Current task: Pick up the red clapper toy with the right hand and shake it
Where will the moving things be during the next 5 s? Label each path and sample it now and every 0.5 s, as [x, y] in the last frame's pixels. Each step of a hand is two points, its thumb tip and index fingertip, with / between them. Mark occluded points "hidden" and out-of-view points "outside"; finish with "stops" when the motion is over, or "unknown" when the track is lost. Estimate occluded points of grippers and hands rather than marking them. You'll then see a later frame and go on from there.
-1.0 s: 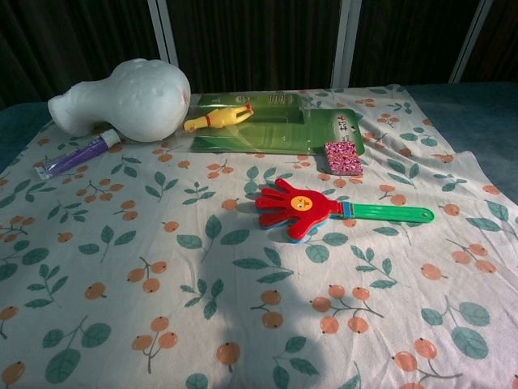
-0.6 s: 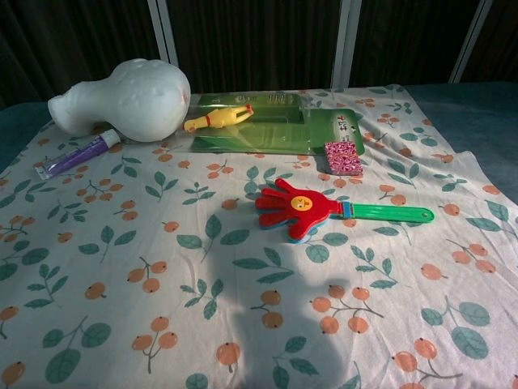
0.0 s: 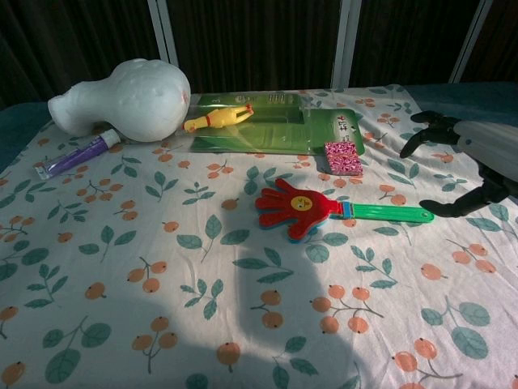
red hand-shaped clapper toy with green handle: [330, 210] [330, 210] [330, 210] [330, 210] [330, 209] [326, 203] [318, 194] [317, 192] [312, 174] [288, 109] [282, 61]
right robot hand: [421, 203]/[402, 156] [383, 207]/[376, 186] [370, 218]/[364, 199] [366, 219]/[361, 201] [363, 219]/[359, 201] [359, 213]/[358, 196] [352, 202]/[351, 185] [349, 200]/[349, 184] [342, 189]/[344, 173] [329, 141]/[328, 123] [333, 108]/[331, 84]

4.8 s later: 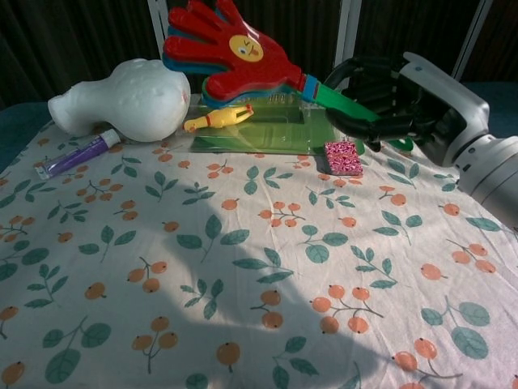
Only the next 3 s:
red hand-shaped clapper toy with green handle: [272, 69] [298, 50] [308, 72] [303, 142] [307, 197] [308, 216] [308, 218]
right robot hand: [327, 113]/[325, 88] [341, 100]/[340, 78] [346, 114]/[345, 93] [340, 163]/[338, 142] [340, 210]/[339, 190] [368, 230]/[353, 165] outside

